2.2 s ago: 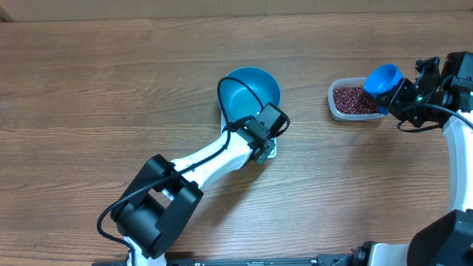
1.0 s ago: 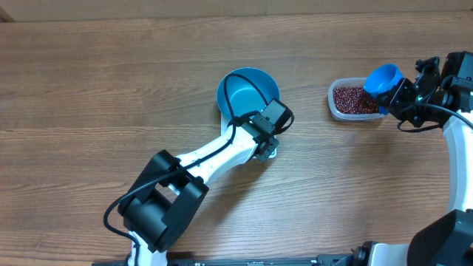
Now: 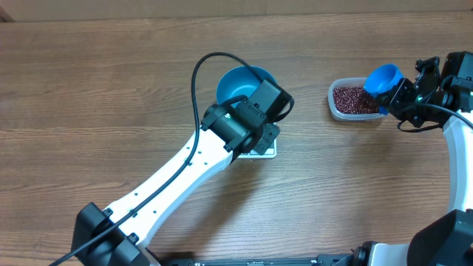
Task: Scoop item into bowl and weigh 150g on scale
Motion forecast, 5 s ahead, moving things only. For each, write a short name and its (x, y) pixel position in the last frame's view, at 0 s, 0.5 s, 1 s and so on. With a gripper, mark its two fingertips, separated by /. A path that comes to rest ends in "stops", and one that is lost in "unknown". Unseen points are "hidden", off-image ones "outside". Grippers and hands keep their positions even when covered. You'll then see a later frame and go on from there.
blue measuring scoop: (383, 83) (384, 81) (385, 79) (386, 78) (386, 78) (383, 84) (398, 54) (392, 46) (394, 47) stops
robot's left gripper: (256, 128)/(256, 128) (240, 141)/(241, 141) (243, 148)/(243, 148) (236, 145)/(236, 145) (240, 146)/(240, 146) (242, 141)/(242, 141) (225, 67)/(225, 67) (232, 87)/(233, 87) (244, 108)/(245, 108) (243, 109)/(243, 109) (241, 117)/(242, 117)
robot's right gripper: (378, 99)/(378, 99) (378, 98)/(379, 98) (379, 97)/(380, 97) (379, 97)/(380, 97) (380, 96)/(380, 96) (379, 101)/(379, 101) (399, 73)/(399, 73) (390, 72)/(390, 72) (395, 75)/(395, 75) stops

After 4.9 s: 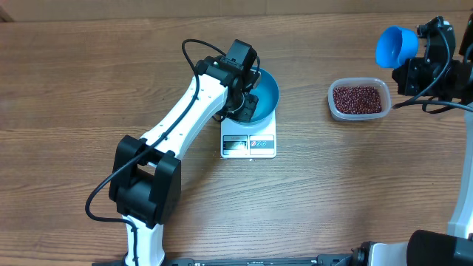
blue measuring scoop: (397, 50) (397, 50) (397, 50) (398, 48) (399, 46) (389, 55) (373, 71) (363, 80) hidden hidden hidden
robot's left gripper: (242, 116)/(242, 116) (240, 119)/(240, 119) (244, 111)/(244, 111) (238, 54)/(238, 54) (232, 55)/(232, 55) (205, 40)/(205, 40) (150, 46)/(159, 44) (111, 55)/(148, 43) stops
robot's right gripper: (395, 75)/(396, 75) (395, 75)/(396, 75) (395, 75)/(395, 75) (396, 75)/(396, 75) (396, 75)/(396, 75) (389, 82)/(389, 82) (381, 96)/(381, 96) (375, 103)/(375, 103) (371, 100)/(371, 100) (373, 100)/(373, 100) (377, 107)/(377, 107)

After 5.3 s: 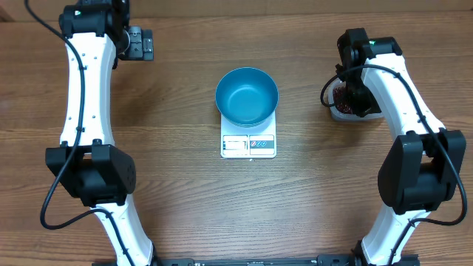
robot's left gripper: (109, 52)/(148, 52) (128, 70)/(165, 82) (161, 78)/(193, 79) (178, 85)/(210, 86) (202, 109)/(240, 122) (199, 149)/(234, 157) (213, 156)/(245, 170) (207, 155)/(240, 166) stops

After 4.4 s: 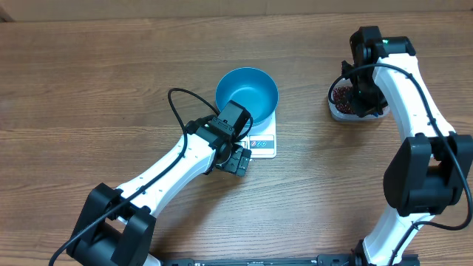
blue measuring scoop: (367, 98) hidden hidden (362, 101) (359, 102) (356, 100) (355, 100) (362, 99) (369, 98) (374, 92) (378, 87)
portion of red beans: (355, 100) (355, 100) (354, 100) (352, 99) (350, 99) (347, 98) (346, 98) (353, 97) (362, 96) (367, 90) (372, 83)
robot's left gripper: (206, 154)/(239, 164) (206, 154)/(239, 164) (206, 154)/(239, 165) (206, 154)/(239, 165) (206, 154)/(239, 165) (206, 142)/(240, 156) stops
robot's right gripper: (371, 111)/(371, 111) (378, 108)/(378, 108) (368, 114)/(368, 114) (358, 120)/(358, 120) (351, 120)/(351, 120) (349, 118)/(349, 118) (352, 115)/(352, 115) (363, 112)/(363, 112) (376, 111)/(376, 111) (383, 109)/(383, 109) (387, 103)/(387, 103)

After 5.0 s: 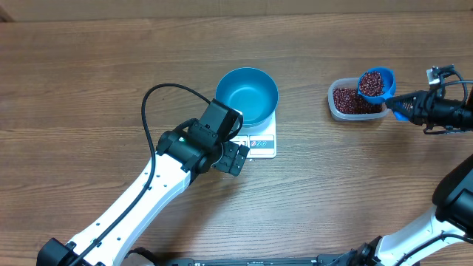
blue measuring scoop: (378, 87) (378, 83) (369, 77) (329, 69) (289, 67) (264, 77) (260, 80) (258, 84) (256, 81) (255, 81) (253, 81)
portion of red beans: (372, 83) (371, 79) (362, 74) (322, 67) (283, 66) (258, 78) (255, 85) (251, 98) (248, 101) stops
robot's right gripper: (387, 103)/(387, 103) (385, 99)/(385, 99) (386, 95)/(386, 95) (358, 84)/(358, 84) (302, 85)/(302, 85) (276, 96)/(276, 96) (271, 86)/(271, 86) (268, 80)/(268, 80) (266, 80)/(266, 80) (264, 79)/(264, 79) (262, 81)/(262, 81)

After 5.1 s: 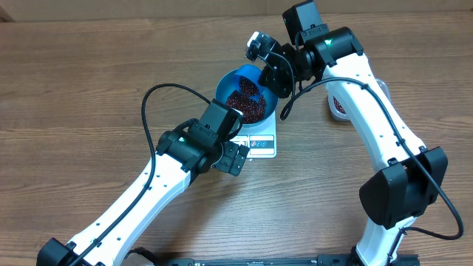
blue measuring scoop: (252, 81) (250, 80) (249, 79) (247, 79) (255, 70) (309, 62) (366, 83) (373, 96) (370, 98) (368, 100) (367, 101)
robot's right gripper: (262, 81)/(262, 81) (262, 78)/(262, 78) (262, 77)/(262, 77) (258, 79)/(258, 79) (259, 76)/(259, 76) (320, 60)/(320, 60) (396, 84)/(396, 84) (378, 96)/(380, 96) (373, 105)/(385, 108) (374, 108)/(381, 109) (366, 121)/(376, 124)

